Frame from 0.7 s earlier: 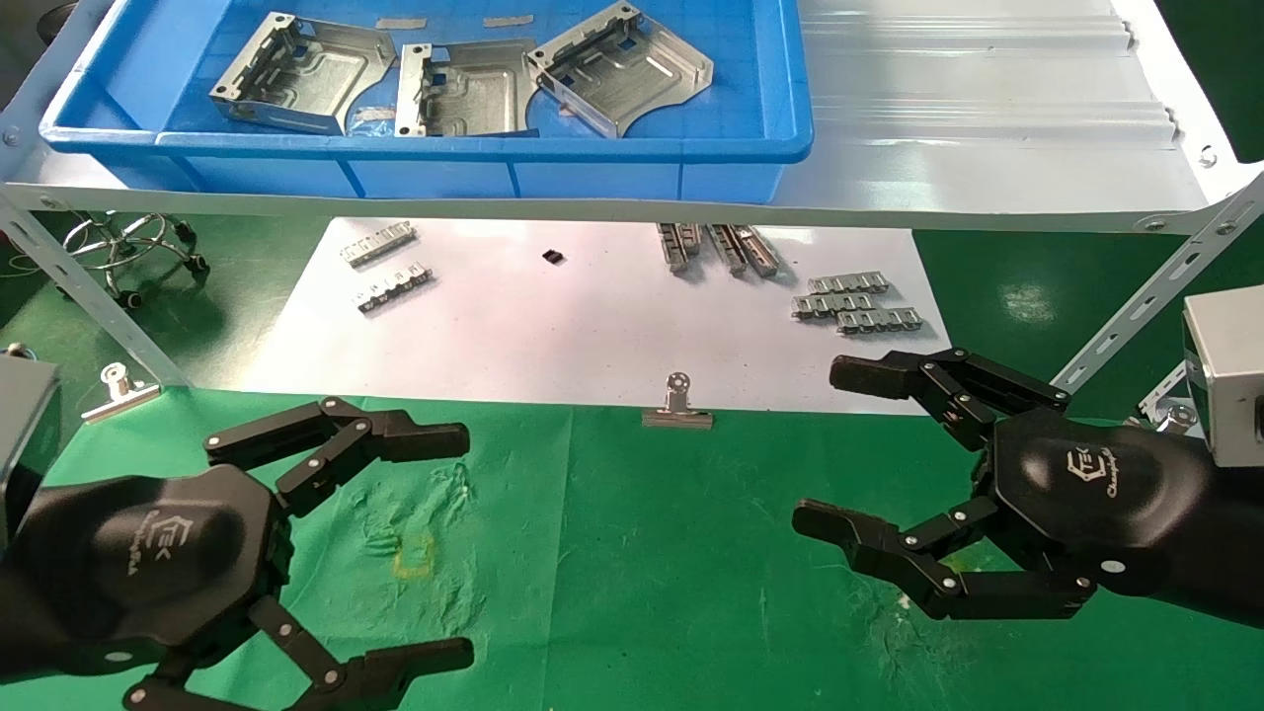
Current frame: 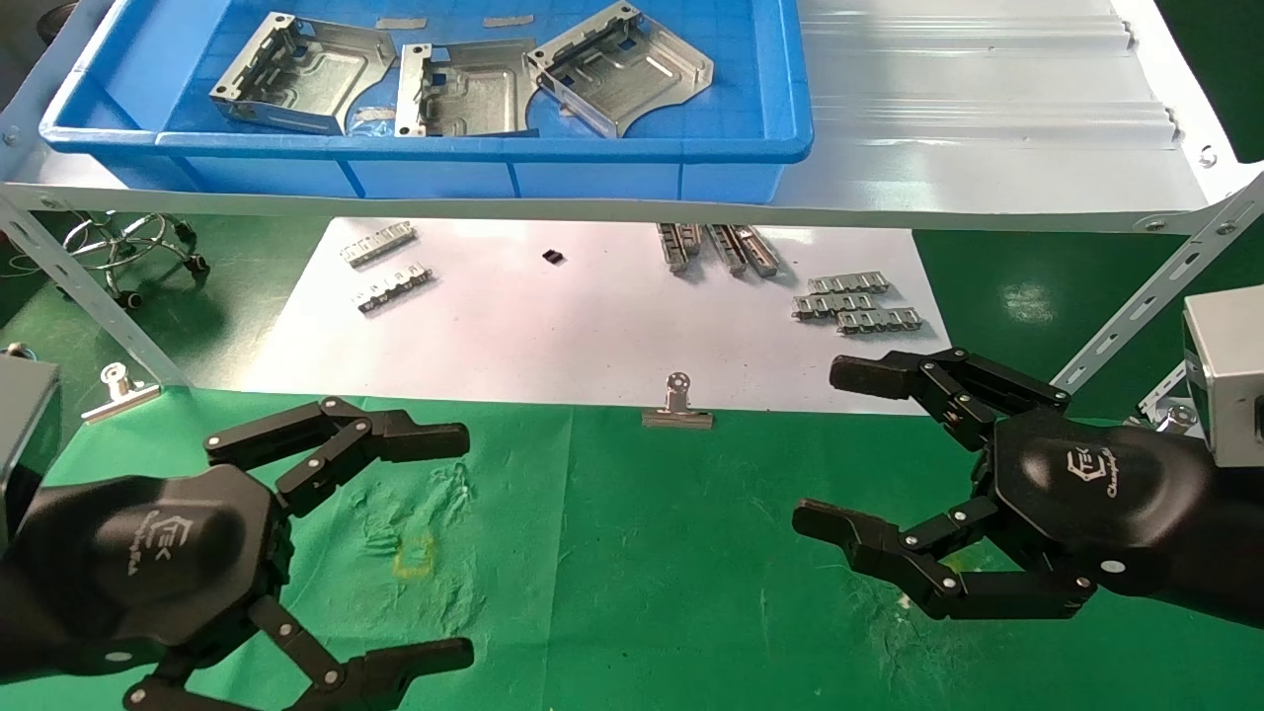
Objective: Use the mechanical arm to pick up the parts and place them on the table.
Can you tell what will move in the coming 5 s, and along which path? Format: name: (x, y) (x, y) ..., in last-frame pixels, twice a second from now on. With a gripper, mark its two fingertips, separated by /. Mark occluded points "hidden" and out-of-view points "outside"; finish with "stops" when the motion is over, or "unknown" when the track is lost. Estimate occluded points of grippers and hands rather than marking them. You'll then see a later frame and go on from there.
silver metal bracket: (466, 91) (466, 91) (466, 91) (466, 91) (466, 91) (466, 91) (471, 93) (461, 49) (455, 23) (458, 230) (456, 459)
silver metal bracket: (620, 69) (620, 69) (620, 69) (620, 69) (620, 69) (621, 70) (633, 83) (643, 105) stops
robot's left gripper: (425, 664)/(432, 487) (476, 501)/(458, 361) (512, 175)/(457, 107) (466, 74)/(402, 31) (437, 101)/(372, 68) (428, 117)/(376, 90) (417, 114)/(391, 101) (388, 54)/(378, 49) (390, 4)/outside (436, 157)/(431, 142) (428, 436)/(429, 421)
robot's right gripper: (750, 508)/(781, 371) (745, 499)/(773, 376) (735, 471)/(755, 391) (733, 440)/(740, 414) (734, 430)/(736, 423) stops

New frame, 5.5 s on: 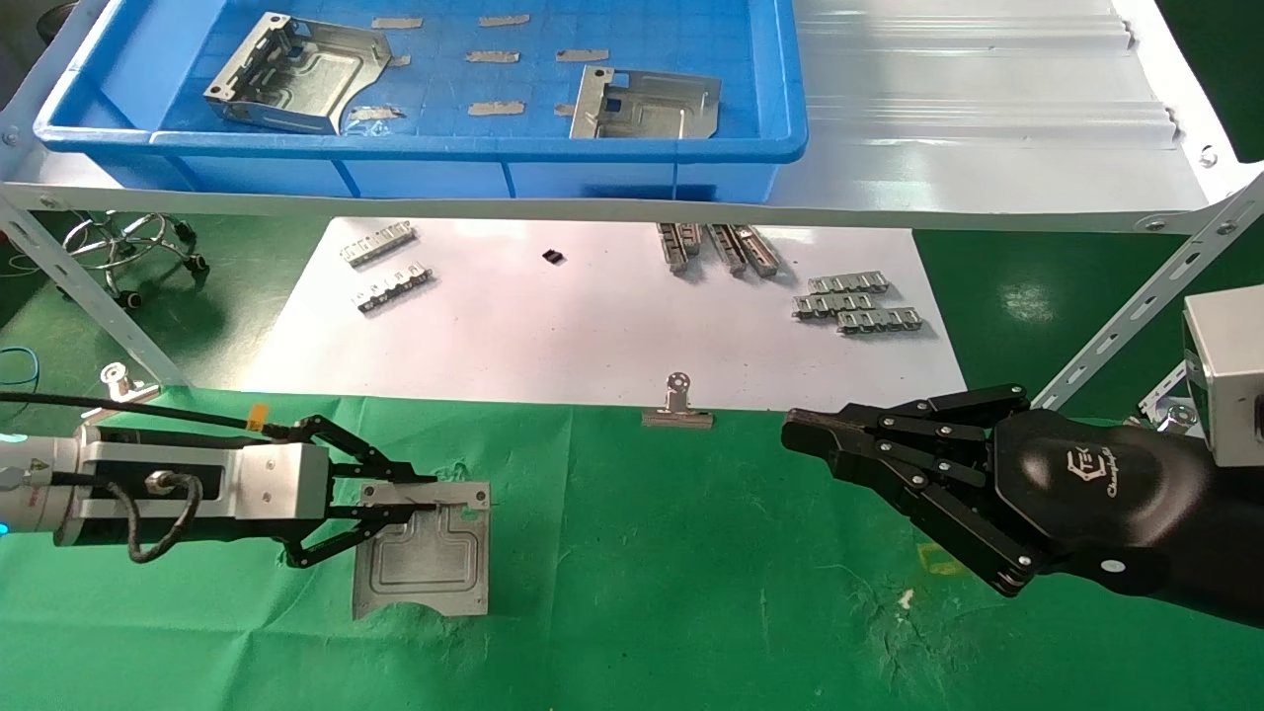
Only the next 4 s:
robot's left gripper: (408, 514)/(409, 501) (396, 529)/(398, 517) (392, 523)/(395, 508) (402, 560)/(408, 516) (417, 599)/(426, 505) (434, 613)/(438, 489) (441, 629)/(442, 485) (430, 660)/(435, 489) (420, 676)/(430, 492)
robot's right gripper: (734, 430)/(736, 423) (734, 430)/(736, 423) (734, 430)/(736, 423) (734, 430)/(736, 423) (733, 436)/(738, 418) (733, 460)/(749, 399) (742, 492)/(769, 379) (750, 508)/(780, 372) (750, 508)/(781, 371)

